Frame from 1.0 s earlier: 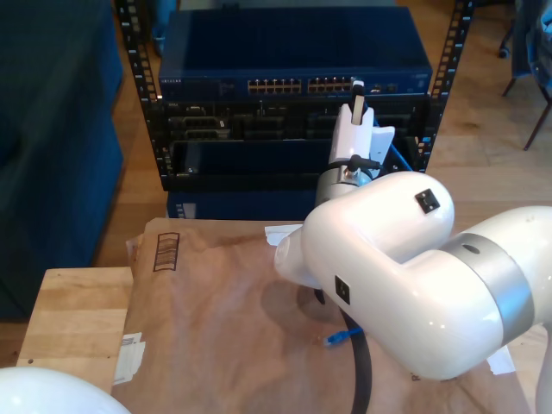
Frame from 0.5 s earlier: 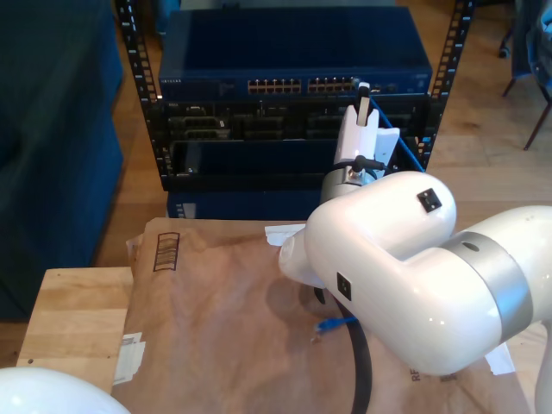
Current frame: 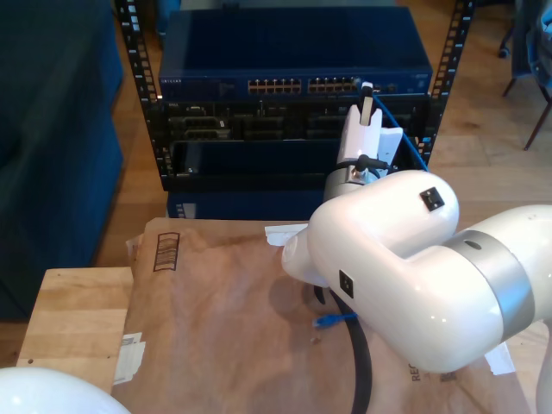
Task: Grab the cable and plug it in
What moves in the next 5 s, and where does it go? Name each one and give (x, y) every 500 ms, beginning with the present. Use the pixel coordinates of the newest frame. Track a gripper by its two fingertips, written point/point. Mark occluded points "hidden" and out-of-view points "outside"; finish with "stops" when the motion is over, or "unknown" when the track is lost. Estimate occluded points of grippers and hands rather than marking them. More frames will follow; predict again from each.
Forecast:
blue ethernet cable: (449, 209) (447, 210) (445, 212) (445, 216) (446, 221) (445, 227) (446, 226) stops
robot's right gripper: (365, 92)/(364, 96) (363, 92)/(362, 96) (349, 93)/(348, 97) (358, 100)/(357, 104) (359, 93)/(359, 97) (349, 94)/(349, 98) (352, 95)/(351, 99) (356, 93)/(356, 97) stops

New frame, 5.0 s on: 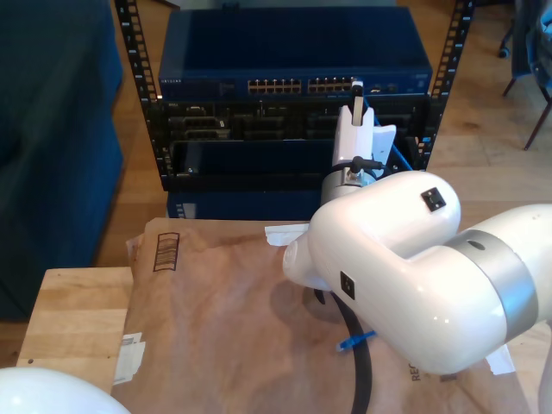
robot's right gripper: (354, 90)/(354, 94) (357, 91)/(357, 95) (354, 89)/(353, 93) (352, 84)/(352, 88) (359, 85)/(357, 98) (363, 99)/(359, 130) (450, 84)/(447, 135) outside outside outside outside

